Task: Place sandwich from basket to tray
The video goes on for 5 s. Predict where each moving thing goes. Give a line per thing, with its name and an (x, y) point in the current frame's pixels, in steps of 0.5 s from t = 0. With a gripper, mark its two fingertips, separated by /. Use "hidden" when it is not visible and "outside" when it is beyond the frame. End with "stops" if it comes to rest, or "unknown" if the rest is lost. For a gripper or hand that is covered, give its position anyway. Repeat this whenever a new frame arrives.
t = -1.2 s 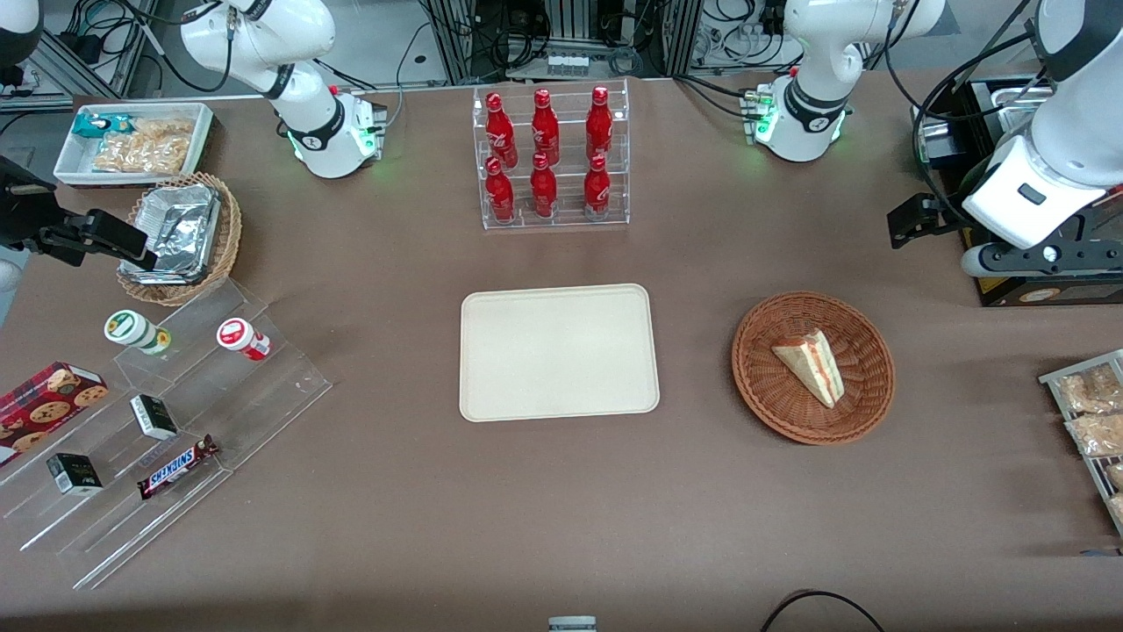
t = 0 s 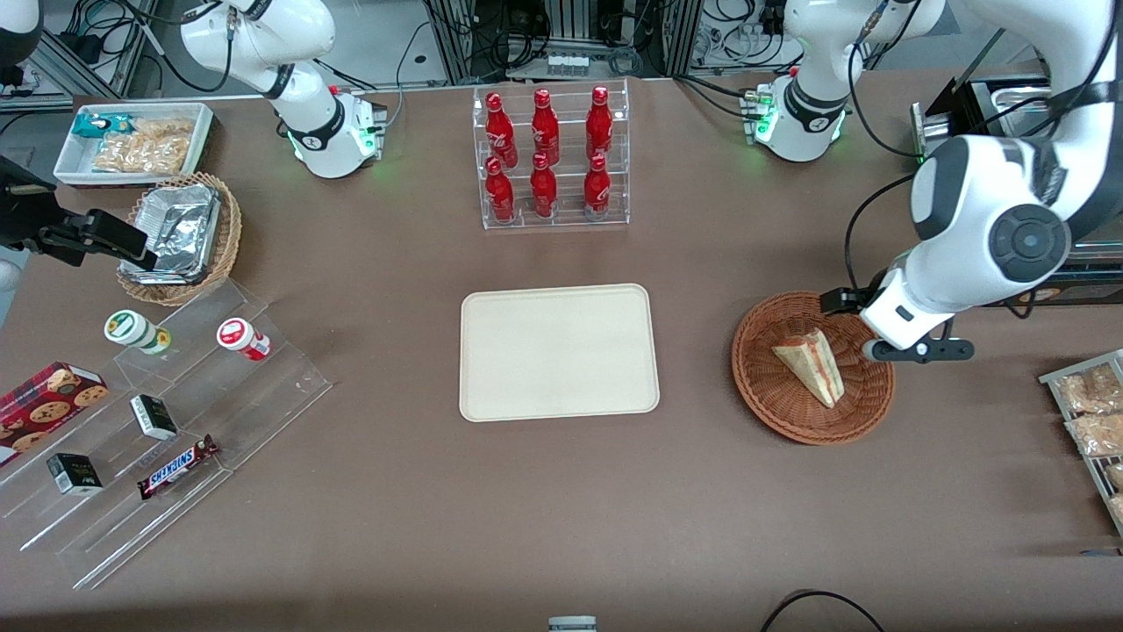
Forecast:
triangular sandwich: (811, 365) (811, 365) (811, 366) (812, 368) (812, 371) (812, 372) (814, 358) (759, 355) (682, 359) (603, 353) (572, 357)
gripper: (830, 311)/(887, 309) (808, 326)/(857, 316) (809, 343)/(846, 314) (802, 356)/(836, 326) (790, 364)/(821, 336) (798, 359)/(811, 348) (811, 343)/(820, 335) (763, 329)/(770, 325) (667, 329)/(675, 327) (595, 327)/(602, 325) (565, 333)/(572, 332)

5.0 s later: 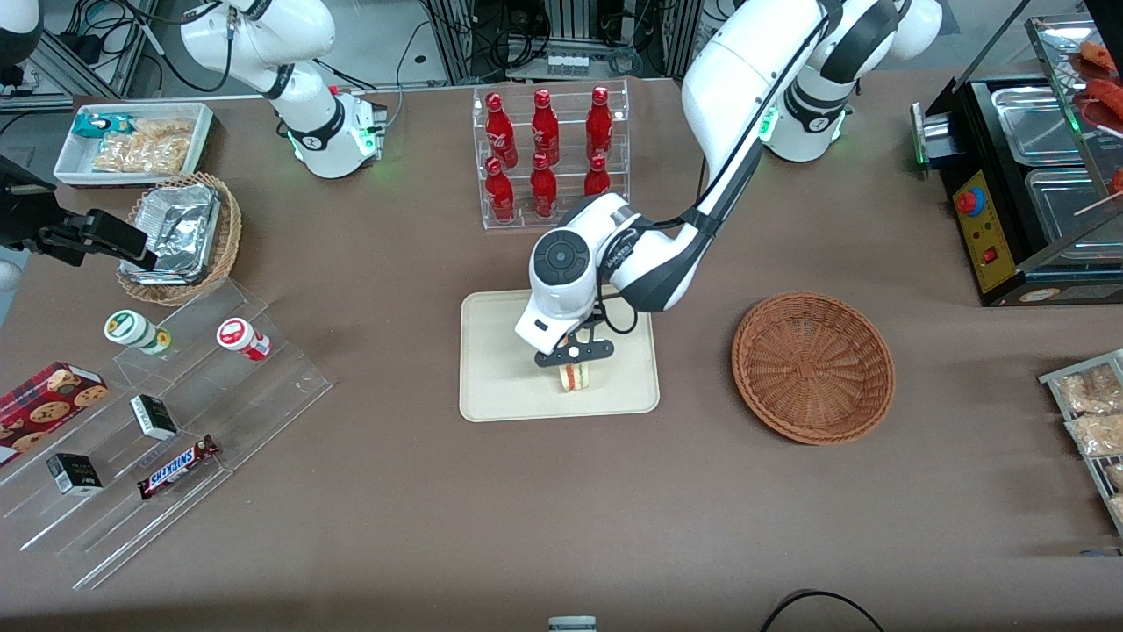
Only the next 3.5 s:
gripper: (565, 333)/(573, 331) (558, 338)/(566, 337) (533, 340)/(569, 335) (541, 312)/(593, 304) (617, 313)/(673, 297) (706, 324)/(764, 307) (798, 303)/(862, 290) (883, 228)/(953, 220)

